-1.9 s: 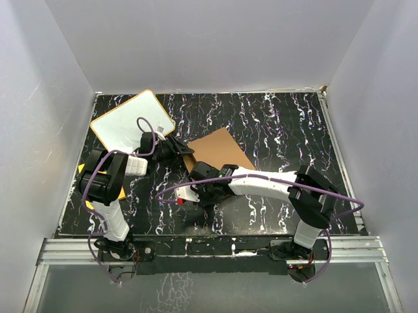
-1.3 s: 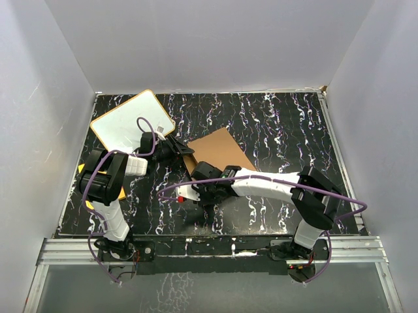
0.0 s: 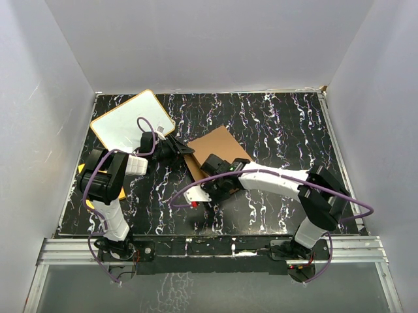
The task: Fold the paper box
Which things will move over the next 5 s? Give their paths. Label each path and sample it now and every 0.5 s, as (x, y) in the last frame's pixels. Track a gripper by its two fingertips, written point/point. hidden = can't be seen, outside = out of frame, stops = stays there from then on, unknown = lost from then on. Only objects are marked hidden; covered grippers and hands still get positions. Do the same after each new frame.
robot's left gripper: (189, 158)/(193, 152) (189, 158)/(193, 152) (189, 158)/(193, 153) (189, 159)/(193, 153) (189, 158)/(193, 152) (189, 158)/(193, 152) (189, 157)/(193, 152) (183, 163)/(194, 148) (174, 144)/(187, 135) (196, 184)/(208, 177) (205, 194)/(218, 185)
robot's right gripper: (214, 200)/(213, 199) (219, 197)/(218, 196) (221, 202)/(218, 195) (234, 173)/(234, 159) (246, 155)/(257, 149) (246, 158)/(252, 157) (245, 159)/(250, 158) (244, 159)/(250, 158) stops

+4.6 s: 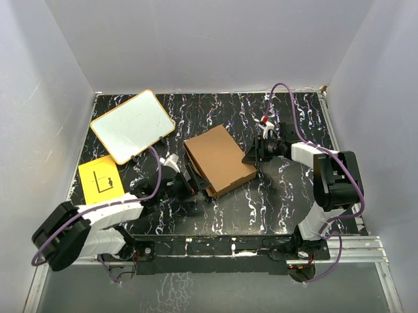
robot's left gripper: (197, 192)/(211, 183) (210, 192)/(219, 185) (217, 188)/(219, 186) (216, 191)/(222, 186) (215, 192)/(223, 187) (180, 161)/(189, 153) (187, 151)/(188, 150) (182, 152)/(188, 147) (177, 167)/(187, 158) (193, 175)/(200, 164) (201, 164)/(207, 155)

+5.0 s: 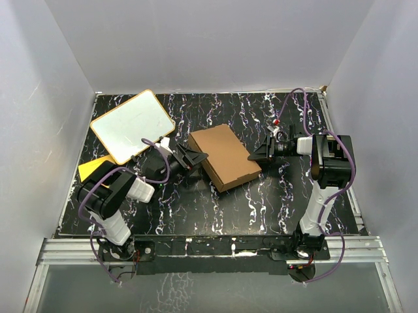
brown cardboard box: (225, 158) (225, 156) (225, 156) (224, 154) (223, 151) (221, 135) (221, 118) (225, 135) (227, 136) (245, 124) (275, 112)
robot's left gripper: (202, 163)/(208, 154) (203, 162)/(210, 153) (204, 166)/(213, 157) (204, 171)/(214, 161) (212, 166)/(218, 158) (199, 132)/(211, 128) (223, 118)/(231, 129) (230, 126)/(245, 146) (188, 169)/(190, 169) (213, 131)/(216, 131) (228, 128)/(240, 126)
robot's right gripper: (249, 159)/(250, 161) (249, 159)/(251, 161) (249, 159)/(251, 161) (250, 159)/(251, 161) (250, 158)/(252, 161) (267, 141)/(277, 140) (275, 141)/(285, 141) (276, 143)/(286, 142) (267, 146)/(274, 142) (269, 146)/(277, 142) (279, 140)/(290, 135)

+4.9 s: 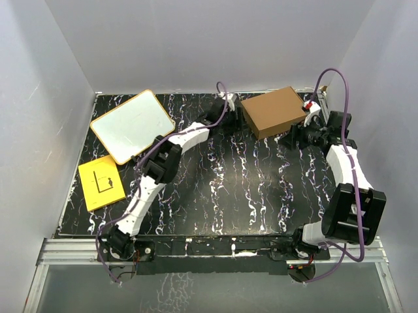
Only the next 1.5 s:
robot's left gripper: (237, 127)/(247, 126) (186, 93)/(205, 96) (164, 112)/(184, 112) (160, 120)/(180, 120)
robot's right gripper: (279, 140)/(288, 136) (284, 123)/(301, 114) (296, 94)/(317, 89) (300, 91)/(322, 87)

